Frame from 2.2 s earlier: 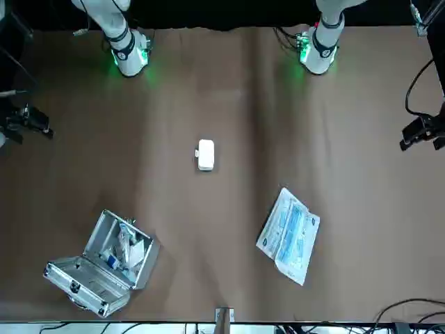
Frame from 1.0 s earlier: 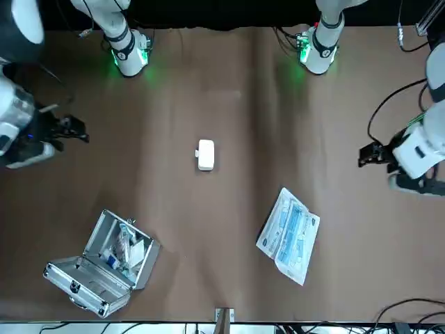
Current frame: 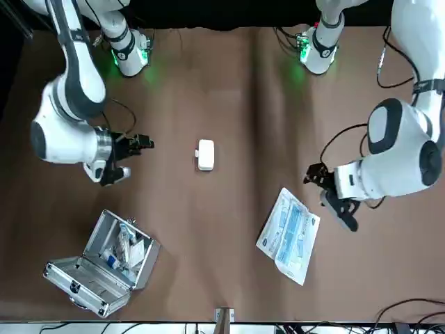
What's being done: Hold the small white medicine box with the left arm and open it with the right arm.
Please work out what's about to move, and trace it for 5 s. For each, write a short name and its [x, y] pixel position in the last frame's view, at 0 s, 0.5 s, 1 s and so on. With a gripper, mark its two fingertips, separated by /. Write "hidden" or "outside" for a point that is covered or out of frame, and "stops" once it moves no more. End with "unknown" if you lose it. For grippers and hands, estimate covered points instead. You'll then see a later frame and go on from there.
left gripper: [154, 143]/[153, 147] [168, 145]/[168, 148] [178, 148]/[177, 152] [184, 150]/[183, 153] [189, 151]/[188, 155] [188, 154]/[188, 158] [188, 156]/[188, 159] [189, 157]/[189, 160] [190, 157]/[189, 161] [192, 157]/[191, 160] [195, 156]/[194, 160]
right gripper: [304, 181]/[307, 180] [288, 178]/[299, 206] [275, 170]/[277, 202] [263, 164]/[261, 194] [250, 158]/[244, 186] [234, 156]/[228, 182] [223, 153]/[217, 177] [219, 153]/[213, 176] [217, 154]/[210, 176] stops

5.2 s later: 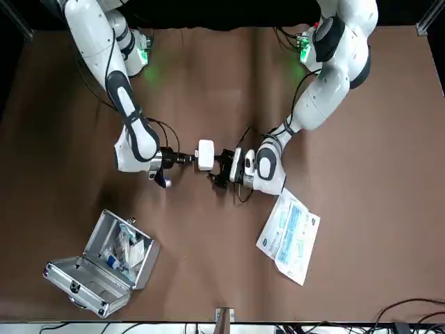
left gripper: [196, 156]/[195, 159] [196, 156]/[196, 159] [196, 156]/[196, 159] [197, 154]/[197, 157] [198, 154]/[198, 157] [200, 152]/[200, 156] [202, 150]/[202, 154] [203, 149]/[203, 153] [204, 148]/[204, 153] [205, 148]/[205, 152] [207, 147]/[207, 151]

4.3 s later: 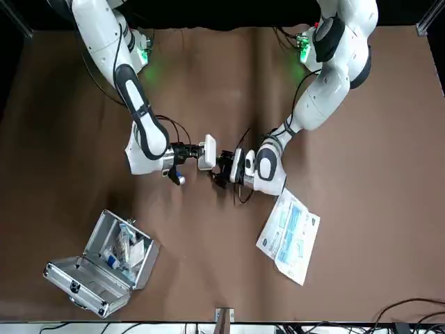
left gripper: [204, 148]/[204, 152] [206, 148]/[206, 152] [209, 147]/[209, 151] [211, 146]/[211, 149] [217, 144]/[217, 148] [220, 146]/[219, 149] [222, 147]/[222, 151] [225, 149]/[224, 152] stops
right gripper: [213, 159]/[209, 171] [215, 158]/[209, 175] [216, 157]/[209, 179] [219, 160]/[213, 184] [226, 164]/[221, 189] [236, 167]/[230, 192] [245, 169]/[240, 195] [255, 171]/[249, 199] [269, 173]/[267, 202] [287, 172]/[291, 200] [308, 170]/[314, 188]

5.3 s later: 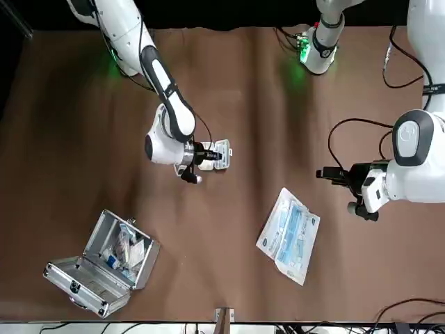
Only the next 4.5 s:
left gripper: [222, 155]/[221, 159] [199, 160]/[198, 164] [172, 160]/[171, 164] [145, 159]/[144, 163] [119, 155]/[119, 159] [100, 140]/[100, 144] [81, 125]/[80, 129] [69, 114]/[68, 118] [61, 105]/[60, 110] [57, 101]/[56, 105]
right gripper: [316, 173]/[317, 176] [329, 171]/[330, 175] [341, 160]/[342, 165] [353, 149]/[354, 154] [364, 140]/[365, 145] [373, 139]/[374, 144] [381, 137]/[383, 142] [383, 136]/[385, 141] [380, 134]/[382, 140] [379, 134]/[381, 139]

